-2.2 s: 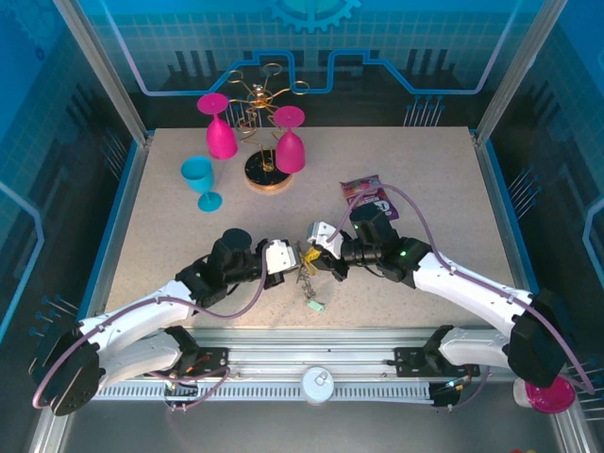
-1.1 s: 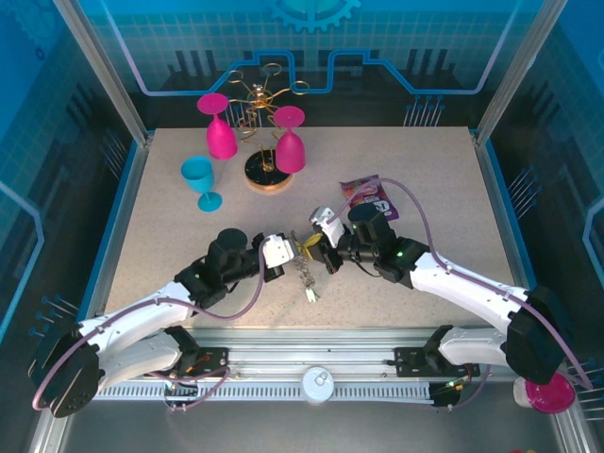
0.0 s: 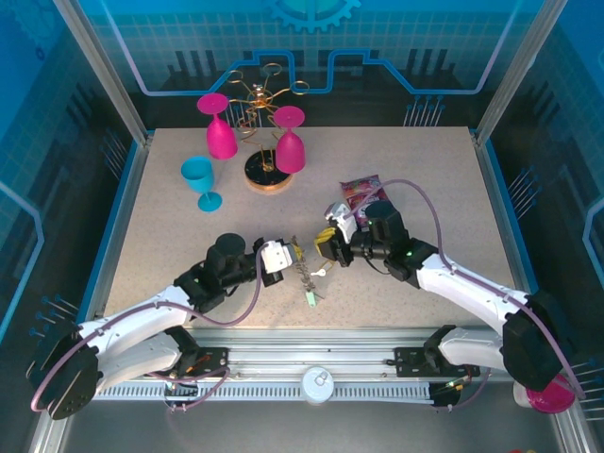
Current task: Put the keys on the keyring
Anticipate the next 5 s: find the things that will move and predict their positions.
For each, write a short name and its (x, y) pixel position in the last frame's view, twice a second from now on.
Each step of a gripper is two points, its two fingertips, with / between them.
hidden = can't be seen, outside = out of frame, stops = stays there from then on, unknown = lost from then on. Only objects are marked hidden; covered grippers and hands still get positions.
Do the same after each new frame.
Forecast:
large metal keyring: (301, 262) (304, 270) (303, 269) (303, 269) (302, 270) (300, 270) (296, 267) (291, 271) stops
robot's left gripper: (300, 252)/(300, 252) (302, 256)/(302, 256) (303, 256)/(303, 256) (300, 253)/(301, 259) (299, 257)/(300, 261) (298, 259)/(298, 259) (293, 255)/(293, 256) (285, 258)/(285, 258) stops
robot's right gripper: (315, 243)/(318, 239) (310, 260)/(311, 252) (306, 257)/(306, 254) (305, 257)/(305, 257) (304, 261)/(304, 260) (312, 263)/(313, 246) (334, 243)/(341, 239) (319, 264)/(329, 262) (319, 273)/(327, 271) (340, 266)/(341, 266) (324, 269)/(340, 265)

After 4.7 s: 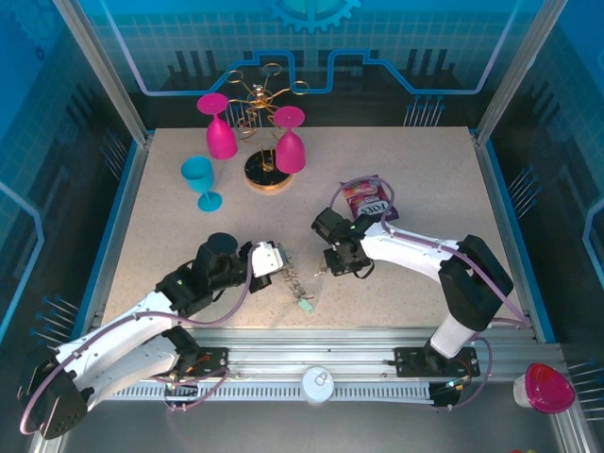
key with yellow tag: (323, 268) (325, 269) (334, 270) (346, 273) hidden hidden hidden hidden hidden hidden (311, 268)
robot's left gripper: (286, 259)/(286, 259) (286, 259)/(286, 259) (286, 259)/(286, 259) (287, 260)/(287, 260) (287, 261)/(287, 261) (287, 261)/(287, 261) (287, 261)/(287, 261) (287, 261)/(287, 261) (291, 260)/(291, 261) (298, 261)/(298, 262) (300, 263)/(301, 263)
robot's right gripper: (340, 268)/(347, 266) (318, 268)/(334, 263) (337, 263)/(338, 263) (343, 264)/(357, 260) (342, 274)/(354, 272) (343, 279)/(350, 278) (346, 279)/(349, 278) (348, 277)/(348, 277) (336, 257)/(337, 257) (319, 267)/(319, 266) (314, 267)/(314, 267)

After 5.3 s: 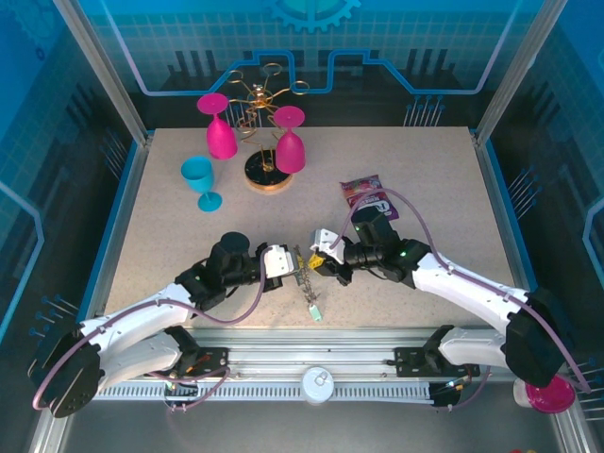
large metal keyring: (302, 273) (302, 272) (302, 270) (300, 266) (298, 261) (298, 260) (298, 260) (297, 261) (298, 263) stops
key with yellow tag: (309, 266) (305, 265) (305, 261) (304, 257) (302, 253) (301, 251) (300, 250) (304, 251) (311, 254) (317, 256) (319, 261)
key with green tag: (315, 311) (314, 311) (314, 307) (312, 302) (309, 297) (308, 297) (307, 297) (307, 298) (308, 300) stops
robot's left gripper: (302, 262)/(302, 262) (301, 261)/(301, 261) (300, 258)/(301, 258) (300, 255)/(300, 255) (297, 249)/(298, 249) (296, 247)/(297, 247) (296, 248)/(296, 248) (296, 247)/(296, 247) (296, 246)/(296, 246) (296, 251)/(296, 251) (295, 253)/(295, 254)
robot's right gripper: (311, 265)/(311, 265) (309, 260)/(309, 260) (307, 256)/(307, 256) (305, 252)/(305, 252) (303, 248)/(304, 247) (302, 247)/(303, 247) (302, 249)/(302, 248) (302, 249)/(303, 249) (305, 250)/(306, 250) (313, 252)/(313, 252) (321, 270)/(324, 268)

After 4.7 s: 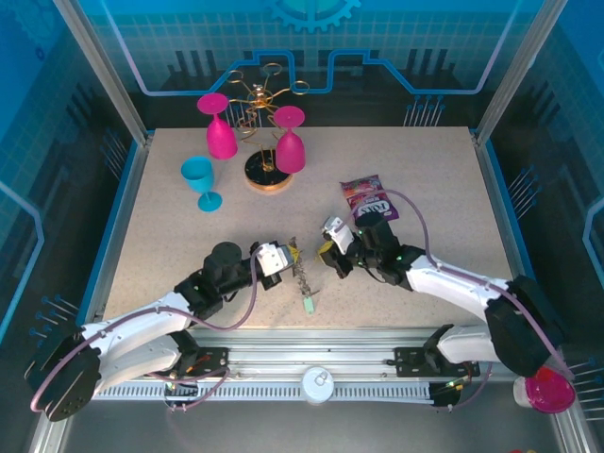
key with yellow tag: (320, 257) (319, 263) (317, 270) (316, 276) stops
robot's right gripper: (320, 253)/(320, 252) (320, 265)/(327, 257) (311, 262)/(313, 251) (306, 263)/(307, 256) (304, 258)/(304, 258) (304, 256)/(304, 255) (303, 257)/(303, 257) (309, 266)/(308, 256) (306, 262)/(306, 254) (313, 261)/(313, 252) (304, 261)/(304, 255)

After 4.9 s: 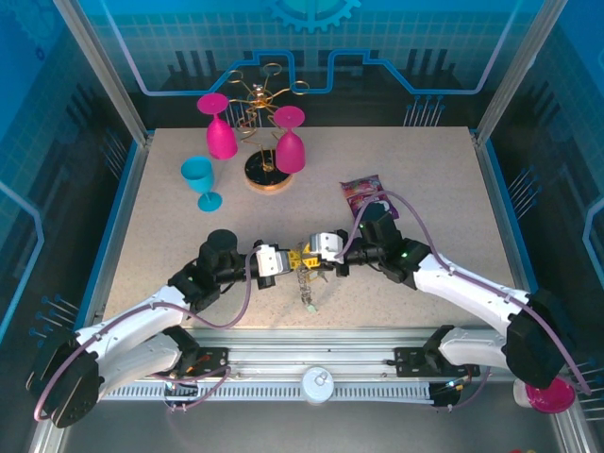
large metal keyring: (303, 270) (305, 272) (305, 273) (305, 274) (293, 268) (285, 267) (278, 270) (278, 270) (278, 270) (280, 270) (284, 269)
key with green tag: (311, 307) (312, 306) (312, 307) (311, 308) (303, 303) (299, 301) stops
robot's left gripper: (300, 260)/(300, 260) (300, 260)/(300, 261) (299, 258)/(300, 264) (299, 265)/(299, 265) (292, 255)/(293, 255) (273, 258)/(274, 258) (273, 258)/(273, 258) (274, 258)/(274, 258) (274, 259)/(274, 259) (274, 259)/(274, 259) (280, 253)/(280, 254)
robot's right gripper: (305, 261)/(304, 254) (303, 260)/(303, 260) (303, 262)/(303, 262) (302, 264)/(302, 264) (321, 249)/(327, 237) (324, 259)/(332, 256) (316, 267)/(324, 264) (318, 271)/(324, 269) (319, 270)/(321, 269) (319, 270)/(319, 270) (314, 248)/(314, 248)

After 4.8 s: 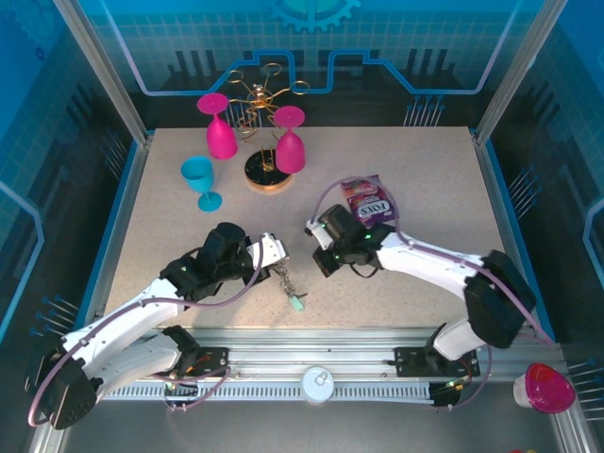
large metal keyring: (282, 269) (288, 268) (293, 267) (294, 267) (294, 267) (294, 266) (294, 265) (293, 264) (292, 261) (292, 257) (295, 253)
key with yellow tag: hidden hidden (302, 263) (297, 262) (296, 259) (295, 257) (295, 255) (295, 253) (297, 251) (295, 247) (295, 244)
key with green tag: (296, 302) (298, 301) (300, 301) (300, 300) (300, 302) (300, 303) (300, 302) (299, 298) (300, 296) (303, 291) (309, 282)
robot's left gripper: (277, 257)/(277, 257) (284, 251)/(284, 251) (289, 253)/(289, 253) (289, 254)/(289, 254) (289, 254)/(289, 254) (290, 255)/(290, 255) (289, 254)/(289, 254) (288, 252)/(288, 252) (288, 249)/(288, 250) (290, 245)/(290, 246) (291, 243)/(292, 243)
robot's right gripper: (318, 259)/(319, 259) (308, 256)/(308, 256) (300, 260)/(300, 259) (296, 255)/(296, 255) (296, 254)/(296, 253) (293, 254)/(293, 254) (293, 251)/(293, 251) (295, 248)/(296, 247) (295, 246)/(295, 246) (298, 241)/(298, 241) (297, 236)/(297, 236)

